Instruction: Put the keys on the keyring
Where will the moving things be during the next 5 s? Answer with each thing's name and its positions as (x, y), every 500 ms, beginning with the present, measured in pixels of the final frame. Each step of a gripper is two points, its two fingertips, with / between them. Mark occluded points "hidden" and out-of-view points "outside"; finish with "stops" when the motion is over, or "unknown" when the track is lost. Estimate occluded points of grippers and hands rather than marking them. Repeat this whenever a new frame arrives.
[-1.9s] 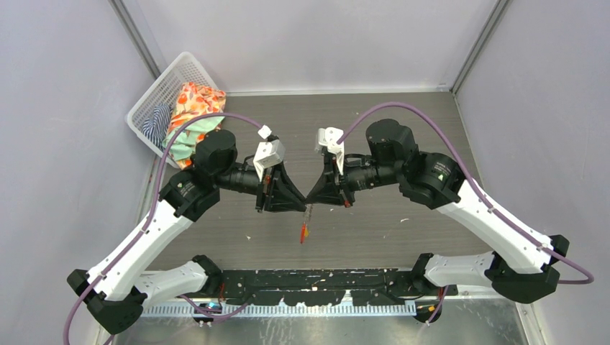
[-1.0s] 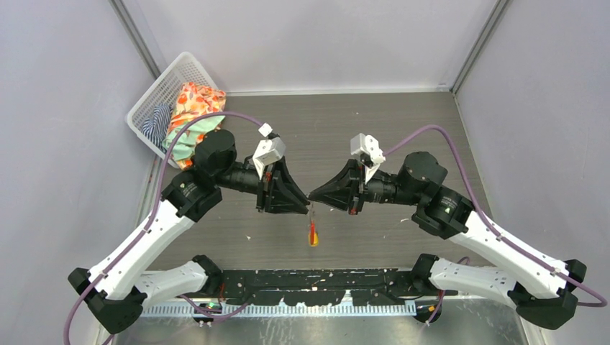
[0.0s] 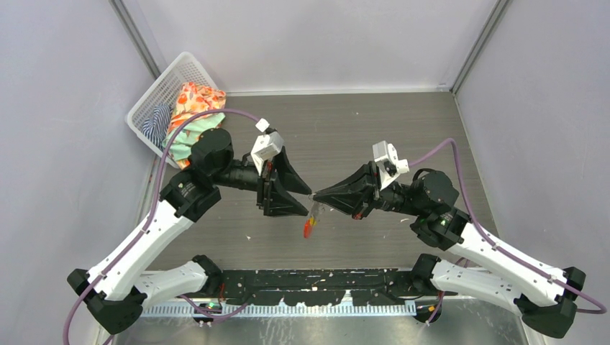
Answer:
metal keyring with red tag: (312, 217) (309, 219) (309, 221) (309, 223) (305, 233) (307, 237) (311, 230) (312, 220) (302, 234) (278, 263) (281, 267)
key with yellow tag: (314, 217) (310, 220) (307, 223) (305, 227) (304, 239) (307, 243) hidden hidden (309, 238) (281, 265) (287, 265)
robot's left gripper: (311, 193)/(309, 211) (310, 197)/(309, 204) (309, 200)/(307, 206) (308, 198)/(308, 199) (303, 211)/(302, 212) (308, 224)/(307, 224) (310, 215)/(310, 216) (310, 207)/(310, 208) (295, 226)/(295, 226) (275, 251)/(274, 252) (283, 255)/(282, 256)
robot's right gripper: (314, 194)/(314, 194) (310, 196)/(310, 196) (309, 196)/(309, 196) (309, 196)/(309, 195) (327, 201)/(329, 181) (323, 207)/(325, 188) (322, 218)/(323, 194) (319, 214)/(321, 194) (316, 184)/(325, 168) (290, 188)/(298, 180) (278, 195)/(283, 189)

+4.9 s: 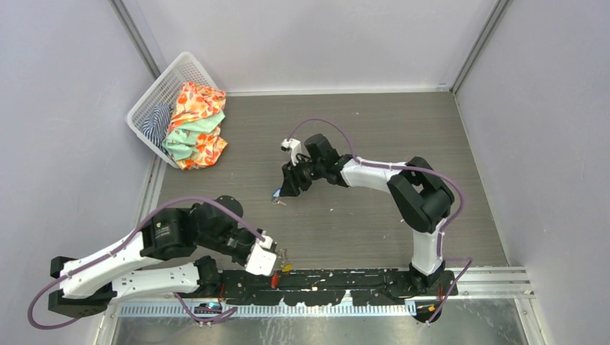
metal keyring with red tag: (279, 268) (286, 265) (294, 264) (295, 263) (293, 263) (293, 263) (295, 264) (303, 267) (309, 266) (313, 259) (314, 259)
key with yellow tag: (286, 264) (289, 268) (294, 271) (295, 270) (294, 268) (294, 265) (298, 266) (304, 271) (309, 268) (314, 262) (314, 262)
key with blue tag: (278, 195) (278, 195) (278, 195) (278, 195) (278, 196) (274, 192) (311, 200) (328, 216) (328, 234) (327, 241) (322, 242)
robot's left gripper: (278, 256)/(278, 257) (290, 254)/(289, 255) (289, 254)/(289, 254) (290, 253)/(290, 254) (290, 252)/(290, 252) (289, 250)/(289, 251) (290, 252)/(289, 253) (301, 252)/(301, 253) (311, 250)/(311, 251) (316, 245)/(315, 245) (315, 243)/(314, 244)
robot's right gripper: (280, 195)/(286, 188) (269, 195)/(274, 190) (273, 195)/(277, 190) (273, 195)/(276, 191) (274, 196)/(275, 194) (275, 192)/(275, 192) (310, 185)/(310, 185) (334, 214)/(334, 214) (331, 227)/(331, 227) (329, 237)/(329, 237) (319, 233)/(319, 233)

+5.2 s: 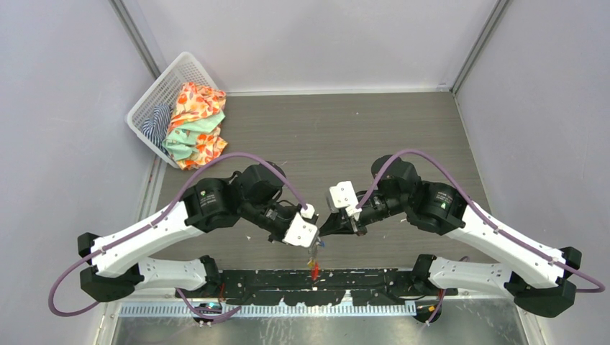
metal keyring with red tag: (315, 259) (315, 255) (315, 257) (315, 260) (315, 258) (315, 256) (314, 254) (314, 254) (314, 251) (315, 246) (317, 241)
key with yellow tag: (314, 262) (314, 258) (314, 260) (314, 264) (316, 259) (319, 254) stops
robot's left gripper: (315, 243)/(315, 243) (315, 243)/(314, 243) (316, 242)/(316, 242) (316, 242)/(316, 242) (316, 242)/(316, 242) (316, 242)/(316, 243) (316, 241)/(316, 242) (316, 240)/(316, 241) (316, 236)/(316, 236) (316, 233)/(316, 234) (316, 225)/(316, 226)
robot's right gripper: (318, 233)/(318, 233) (324, 236)/(324, 236) (323, 235)/(323, 235) (322, 236)/(322, 236) (321, 236)/(321, 236) (320, 238)/(320, 238) (321, 241)/(321, 241) (322, 242)/(322, 242) (324, 242)/(324, 242) (326, 243)/(326, 243) (325, 238)/(325, 238)

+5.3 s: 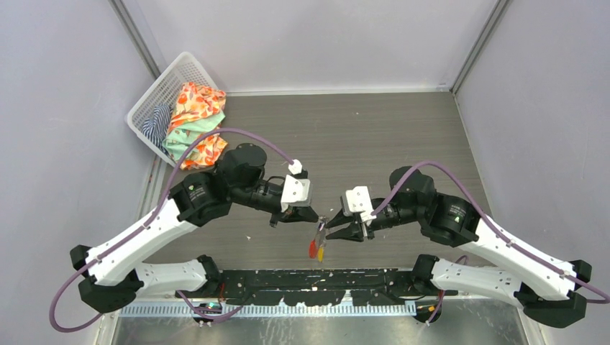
metal keyring with red tag: (317, 238) (318, 230) (312, 227) (318, 231) (317, 231) (316, 231) (316, 230) (321, 219) (323, 220) (324, 227) (323, 231)
key with yellow tag: (321, 249) (309, 234) (319, 227) (318, 235) (319, 236) (319, 236) (321, 236) (319, 218) (321, 222) (329, 235) (326, 235)
key with blue tag: (323, 232) (321, 218) (317, 219) (317, 221) (319, 221) (321, 221) (319, 220) (325, 206) (327, 206) (329, 210) (327, 213)
robot's left gripper: (318, 219)/(318, 220) (316, 213)/(316, 213) (315, 212)/(315, 213) (315, 211)/(315, 212) (314, 206)/(313, 219) (317, 211)/(316, 215) (316, 207)/(316, 208) (325, 196)/(325, 197) (327, 194)/(327, 195) (323, 194)/(322, 202) (320, 204)/(318, 213)
robot's right gripper: (326, 236)/(324, 227) (330, 221)/(330, 205) (320, 214)/(320, 205) (320, 212)/(320, 210) (319, 213)/(319, 213) (318, 212)/(318, 212) (321, 217)/(322, 204) (327, 206)/(329, 193) (327, 195)/(327, 195) (323, 202)/(323, 202) (320, 206)/(320, 206)

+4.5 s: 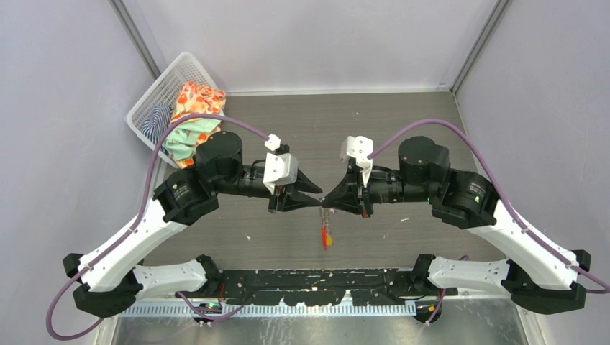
metal keyring with red tag: (324, 227) (323, 230) (325, 230) (324, 232) (321, 228) (318, 225) (316, 224) (315, 218) (315, 213) (315, 212) (318, 209)
key with yellow tag: (329, 235) (326, 235) (332, 234) (333, 241) (332, 233) (322, 227) (319, 229) (315, 221) (316, 214) (319, 217) (309, 210)
key with blue tag: (329, 210) (327, 213) (327, 214) (328, 216) (326, 215) (323, 211) (322, 208) (321, 206) (322, 201) (323, 197) (324, 195)
robot's left gripper: (323, 193)/(322, 203) (320, 203)/(319, 212) (319, 205)/(319, 209) (319, 203)/(318, 207) (318, 205)/(318, 206) (316, 199)/(316, 200) (317, 201)/(317, 202) (318, 198)/(318, 199) (319, 193)/(319, 193) stops
robot's right gripper: (323, 201)/(323, 201) (320, 206)/(320, 206) (319, 206)/(319, 206) (319, 205)/(319, 205) (318, 205)/(318, 205) (332, 212)/(334, 194) (328, 205)/(329, 196) (326, 203)/(326, 203) (328, 212)/(331, 191) (325, 209)/(332, 182) (323, 189)/(324, 187)

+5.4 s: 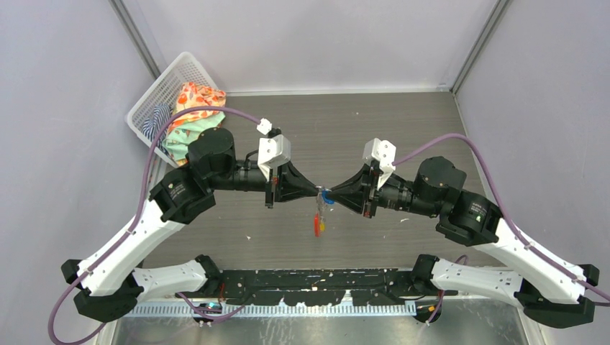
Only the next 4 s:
robot's left gripper: (318, 189)/(318, 190) (318, 186)/(318, 187) (318, 188)/(318, 189) (318, 191)/(318, 192) (318, 187)/(318, 197) stops
robot's right gripper: (327, 192)/(327, 191) (327, 206)/(331, 187) (327, 192)/(331, 174) (321, 187)/(321, 186) (318, 189)/(318, 189) (323, 194)/(323, 194) stops

